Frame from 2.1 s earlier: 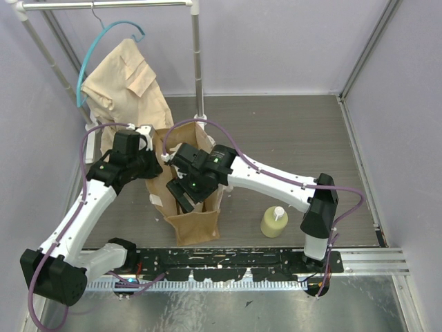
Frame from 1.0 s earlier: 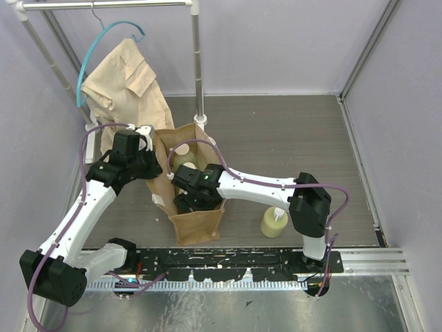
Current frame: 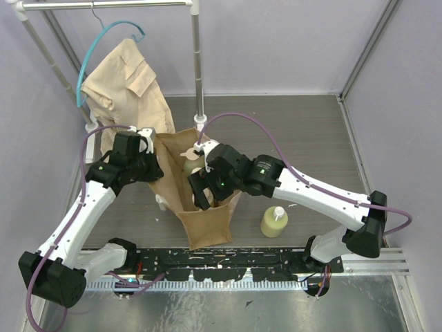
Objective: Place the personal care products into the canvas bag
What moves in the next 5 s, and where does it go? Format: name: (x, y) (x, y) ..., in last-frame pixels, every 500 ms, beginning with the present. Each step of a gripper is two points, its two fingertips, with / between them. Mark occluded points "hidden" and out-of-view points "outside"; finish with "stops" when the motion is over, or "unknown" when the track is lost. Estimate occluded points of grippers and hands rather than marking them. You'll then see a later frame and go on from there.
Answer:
yellow-green pump bottle: (274, 222) (274, 222) (274, 222) (274, 222) (274, 222) (273, 222) (264, 198) (248, 156) (209, 158) (194, 170) (177, 192)
right gripper: (204, 209)/(220, 200) (212, 206)/(229, 197) (241, 196)/(263, 190) (267, 217)/(284, 215) (262, 226)/(278, 223) (262, 226)/(276, 223) (254, 204)/(268, 201) (239, 167)/(254, 162) (206, 171)/(219, 163) (193, 181)/(206, 172) (179, 200)/(193, 190)

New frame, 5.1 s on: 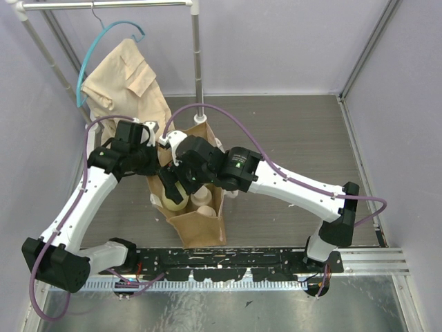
yellow-green pump bottle: (175, 196) (181, 201) (184, 205) (185, 207) (186, 207) (187, 207) (188, 206) stops
beige capped bottle: (201, 198) (202, 198) (204, 197) hidden hidden hidden hidden (209, 195) stops
left gripper: (154, 173)/(159, 172) (155, 173)/(159, 172) (154, 173)/(159, 172) (153, 174)/(157, 172) (152, 174)/(157, 173) (152, 175)/(157, 174) (152, 175)/(157, 174) (152, 175)/(157, 174) (152, 175)/(157, 173) (148, 173)/(157, 171) (134, 168)/(155, 166)
right gripper: (177, 203)/(191, 193) (179, 208)/(192, 199) (176, 213)/(189, 206) (176, 215)/(188, 209) (177, 215)/(189, 209) (178, 215)/(191, 209) (177, 215)/(192, 208) (174, 213)/(193, 202) (189, 199)/(209, 190) (228, 185)/(256, 178) (263, 173)/(308, 166)

